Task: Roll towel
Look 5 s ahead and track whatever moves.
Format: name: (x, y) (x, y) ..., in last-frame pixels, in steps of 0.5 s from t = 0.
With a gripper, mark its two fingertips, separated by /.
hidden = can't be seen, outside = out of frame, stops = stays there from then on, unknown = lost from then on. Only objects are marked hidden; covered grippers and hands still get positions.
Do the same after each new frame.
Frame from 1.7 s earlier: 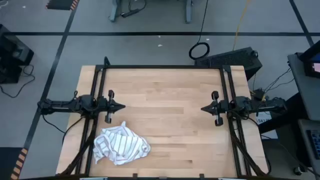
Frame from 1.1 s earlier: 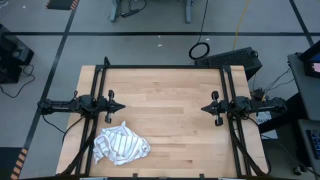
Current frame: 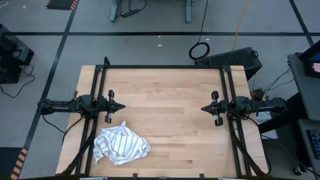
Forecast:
robot's left gripper: (126, 107)/(126, 107) (126, 107)/(126, 107) (126, 107)/(126, 107) (126, 107)/(126, 107) (126, 107)/(126, 107) (126, 107)/(126, 107) (126, 107)/(126, 107) (121, 100)/(121, 100) (117, 92)/(117, 92) (126, 94)/(126, 94) (131, 102)/(131, 103)
robot's right gripper: (201, 109)/(201, 109) (201, 109)/(201, 109) (201, 109)/(201, 109) (201, 109)/(201, 109) (201, 109)/(201, 109) (201, 109)/(201, 109) (201, 109)/(201, 109) (201, 109)/(201, 109) (201, 109)/(201, 109) (201, 106)/(201, 106) (205, 99)/(205, 99)

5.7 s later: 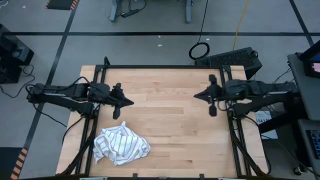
white striped towel: (121, 144) (121, 144) (121, 144) (121, 144) (122, 142) (124, 141) (128, 136) (145, 118) (154, 109) stops
robot's left gripper: (134, 104)/(134, 104) (138, 110)/(138, 110) (127, 114)/(130, 119) (123, 116)/(127, 120) (123, 119)/(127, 123) (125, 123)/(125, 123) (135, 114)/(135, 114) (149, 96)/(149, 97) (152, 92)/(152, 93) (156, 92)/(156, 93) (158, 95)/(158, 96)
robot's right gripper: (194, 96)/(194, 96) (183, 112)/(183, 112) (181, 120)/(181, 120) (174, 121)/(174, 121) (173, 117)/(173, 117) (173, 115)/(173, 115) (172, 115)/(172, 115) (173, 111)/(173, 111) (170, 105)/(170, 105) (178, 109)/(178, 109) (177, 116)/(177, 116)

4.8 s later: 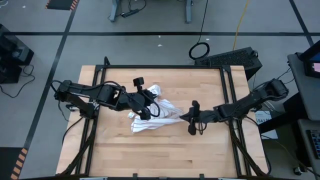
white striped towel: (154, 111) (154, 111) (154, 111) (154, 111) (154, 111) (155, 111) (158, 112) (162, 114) stops
robot's left gripper: (157, 95)/(157, 95) (160, 97)/(160, 97) (160, 97)/(160, 97) (158, 104)/(158, 104) (161, 106)/(161, 107) (166, 108)/(166, 109) (163, 100)/(164, 100) (161, 107)/(162, 113) (156, 110)/(156, 117) (152, 122)/(153, 129) (149, 126)/(149, 131)
robot's right gripper: (179, 117)/(179, 117) (175, 112)/(176, 109) (172, 117)/(172, 116) (174, 117)/(174, 117) (179, 112)/(180, 109) (178, 114)/(178, 114) (184, 121)/(184, 121) (190, 126)/(190, 126) (191, 126)/(191, 126) (190, 124)/(191, 121) (178, 133)/(178, 125)

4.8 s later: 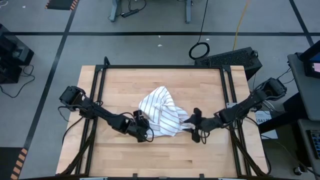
robot's left gripper: (148, 121)/(149, 128) (153, 137)/(153, 137) (159, 129)/(159, 130) (160, 126)/(160, 126) (165, 126)/(164, 135) (168, 127)/(168, 128) (165, 124)/(165, 124) (166, 125)/(166, 125) (166, 125)/(166, 125) (165, 126)/(166, 131) (167, 130)/(167, 138)
robot's right gripper: (182, 130)/(183, 123) (178, 139)/(177, 132) (173, 132)/(172, 127) (172, 127)/(172, 126) (175, 126)/(175, 125) (176, 125)/(176, 125) (177, 133)/(177, 129) (173, 136)/(173, 127) (170, 128)/(170, 127) (170, 129)/(170, 129) (169, 130)/(169, 129)

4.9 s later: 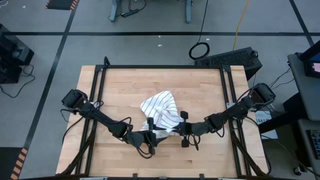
white striped towel: (161, 114) (161, 114) (161, 114) (162, 120) (162, 125) (163, 125) (164, 125) (165, 125) (167, 123) (170, 123) (171, 124)
robot's left gripper: (167, 129)/(167, 137) (167, 128)/(168, 133) (169, 127)/(169, 128) (168, 122)/(168, 122) (161, 109)/(162, 109) (166, 119)/(166, 119) (167, 117)/(167, 118) (160, 119)/(161, 123) (157, 126)/(159, 132) (155, 129)/(156, 134) (147, 135)/(148, 141)
robot's right gripper: (170, 130)/(170, 130) (169, 130)/(169, 130) (170, 131)/(170, 130) (173, 129)/(173, 121) (176, 122)/(178, 112) (170, 122)/(172, 112) (169, 118)/(170, 115) (175, 109)/(175, 109) (181, 104)/(181, 104) (197, 90)/(197, 90) (196, 93)/(196, 93)

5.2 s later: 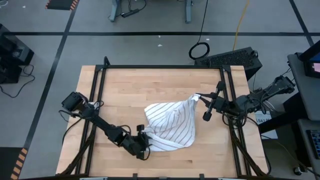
robot's left gripper: (153, 139)/(153, 144) (158, 127)/(159, 130) (172, 101)/(176, 110) (176, 94)/(181, 105) (182, 98)/(182, 98) (179, 101)/(179, 102) (176, 103)/(176, 103) (177, 98)/(178, 104) (178, 101)/(178, 102) (170, 108)/(170, 108) (168, 111)/(168, 111)
robot's right gripper: (196, 94)/(196, 94) (195, 97)/(195, 97) (189, 94)/(189, 94) (184, 92)/(184, 92) (182, 94)/(182, 94) (182, 97)/(183, 95) (182, 99)/(182, 99) (182, 100)/(182, 100) (182, 102)/(182, 101) (186, 119)/(188, 114) (186, 117)/(190, 110)

